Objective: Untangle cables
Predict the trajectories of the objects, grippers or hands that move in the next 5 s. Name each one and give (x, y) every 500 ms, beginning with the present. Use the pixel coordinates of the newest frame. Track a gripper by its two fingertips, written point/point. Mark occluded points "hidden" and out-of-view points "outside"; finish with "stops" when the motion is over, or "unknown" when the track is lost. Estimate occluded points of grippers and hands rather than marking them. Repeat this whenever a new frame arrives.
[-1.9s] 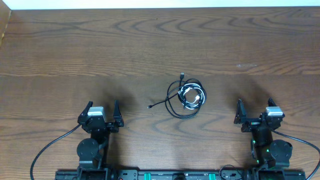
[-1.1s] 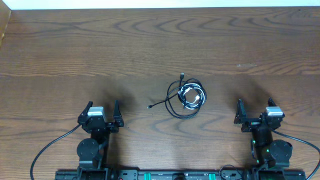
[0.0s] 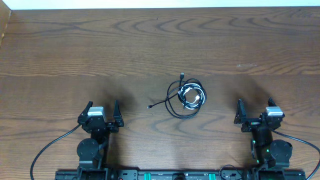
robot's left gripper: (92, 102)/(116, 101) (92, 102)/(116, 101) (95, 98)/(120, 100) (96, 91)/(123, 98) (116, 75)/(138, 86) (147, 77)/(166, 91) (176, 76)/(194, 93) (188, 76)/(203, 93) (186, 74)/(200, 73) (194, 89)/(207, 83) (196, 91)/(208, 85)

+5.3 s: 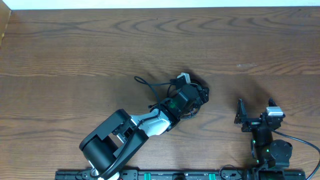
black cable: (184, 98) (184, 98) (185, 97) (187, 87) (187, 75) (180, 74) (180, 80) (171, 77) (167, 82) (173, 80) (178, 85)
white cable: (192, 96) (192, 96) (193, 95) (193, 85) (191, 73) (183, 73) (181, 80) (171, 77) (173, 80) (177, 76) (181, 79)
robot's left gripper: (196, 94)/(208, 89) (193, 94)/(205, 89) (196, 93)/(207, 88) (206, 90)/(207, 89) (200, 61)/(200, 61) (188, 79)/(189, 79) (174, 83)/(174, 83) (169, 72)/(169, 72) (172, 67)/(173, 66) (174, 64)/(174, 63) (179, 67)/(179, 66)
robot's right gripper: (239, 100)/(267, 100) (240, 100)/(267, 100) (239, 100)/(267, 100) (239, 100)/(267, 100) (240, 100)/(267, 100) (240, 100)/(267, 100) (240, 100)/(267, 100) (240, 100)/(267, 100) (232, 102)/(255, 99) (229, 105)/(242, 98) (218, 92)/(228, 92)

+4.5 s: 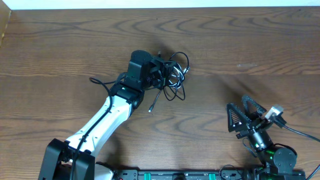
black cable: (173, 80) (178, 85) (183, 89) (184, 91) (185, 91) (186, 91) (189, 91) (192, 91) (197, 93) (195, 93) (189, 89)
white cable: (177, 76) (181, 79) (184, 83) (186, 85) (188, 87) (189, 89) (192, 83) (196, 79) (201, 81) (200, 82) (193, 81)
robot's left gripper: (174, 64)/(174, 63) (179, 67)/(179, 66) (183, 70)/(183, 69) (185, 73)/(185, 72) (191, 77)/(191, 76) (191, 79)/(192, 76) (190, 81)/(196, 79) (179, 86)/(186, 86) (195, 94)/(202, 98) (192, 87)/(204, 92) (190, 84)/(191, 84)
robot's right gripper: (229, 105)/(242, 98) (218, 92)/(228, 92) (195, 94)/(201, 89) (193, 94)/(198, 87) (190, 91)/(193, 88) (192, 89)/(192, 89) (194, 82)/(194, 82) (201, 72)/(201, 72) (202, 74)/(202, 74) (202, 76)/(202, 76) (208, 80)/(208, 80)

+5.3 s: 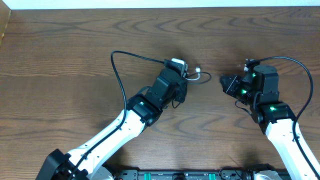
black cable: (184, 85) (190, 91) (190, 91) (182, 87) (181, 86) (182, 88) (184, 91) (185, 91) (186, 92) (190, 93) (192, 94)
white cable: (186, 78) (192, 89) (194, 91) hidden (179, 89) hidden hidden hidden (183, 96) hidden hidden
robot's left gripper: (183, 79)/(184, 79) (188, 89)/(189, 89) (190, 91)/(191, 92) (178, 83)/(178, 84) (174, 80)/(175, 81) (180, 85)/(181, 86) (182, 84)/(182, 85) (182, 84)/(182, 85) (182, 85)/(183, 86) (187, 88)/(187, 89) (191, 91)/(191, 92)
robot's right gripper: (221, 78)/(223, 80) (210, 75)/(218, 80) (195, 80)/(200, 83) (204, 86)/(204, 86) (208, 79)/(214, 83) (195, 77)/(201, 81) (192, 82)/(195, 84) (193, 85)/(195, 87) (194, 86)/(196, 89) (195, 87)/(197, 90) (197, 88)/(197, 88)

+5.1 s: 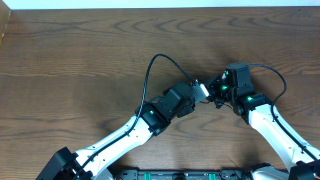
black cable: (193, 94) (194, 100) (195, 102) (195, 103) (195, 103) (195, 103) (194, 102) (186, 93) (185, 86) (181, 85) (186, 90)
white cable: hidden (188, 107) (193, 109) (194, 109) (194, 109) (194, 109) (192, 105) (182, 91) (176, 84) (179, 84) (184, 87)
robot's left gripper: (191, 91)/(192, 92) (192, 83)/(195, 87) (185, 83)/(191, 92) (182, 93)/(191, 110) (185, 97)/(193, 115) (190, 99)/(196, 111) (195, 92)/(196, 92) (169, 70)/(169, 71) (159, 67)/(160, 67) (173, 78)/(173, 78) (177, 80)/(177, 80)
robot's right gripper: (198, 89)/(198, 89) (201, 97)/(201, 97) (200, 98)/(200, 98) (203, 97)/(203, 97) (203, 97)/(203, 97) (203, 97)/(203, 97) (205, 100)/(205, 100) (209, 105)/(209, 105) (233, 103)/(234, 104) (210, 83)/(219, 86) (186, 90)/(196, 96)

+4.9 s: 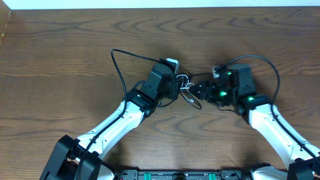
black cable: (186, 89) (186, 91) (187, 91) (190, 83) (196, 71) (148, 73) (187, 98) (194, 99) (198, 100) (198, 99) (197, 97)
white cable: (184, 87) (186, 87) (188, 89) (186, 85) (190, 73) (145, 75) (186, 96) (198, 96) (202, 96) (203, 95) (202, 93)
robot's left gripper: (176, 80)/(177, 80) (179, 82)/(180, 82) (185, 86)/(186, 86) (165, 88)/(166, 88) (145, 79)/(146, 79) (141, 76)/(142, 76) (177, 91)/(178, 92) (192, 92)/(193, 93) (197, 91)/(197, 92) (198, 90)/(198, 90) (197, 88)/(198, 88)
robot's right gripper: (190, 89)/(200, 94) (187, 85)/(196, 92) (183, 84)/(187, 88) (194, 77)/(194, 77) (224, 69)/(224, 69) (228, 81)/(229, 82) (213, 88)/(216, 91) (212, 88)/(217, 92) (213, 91)/(218, 96) stops

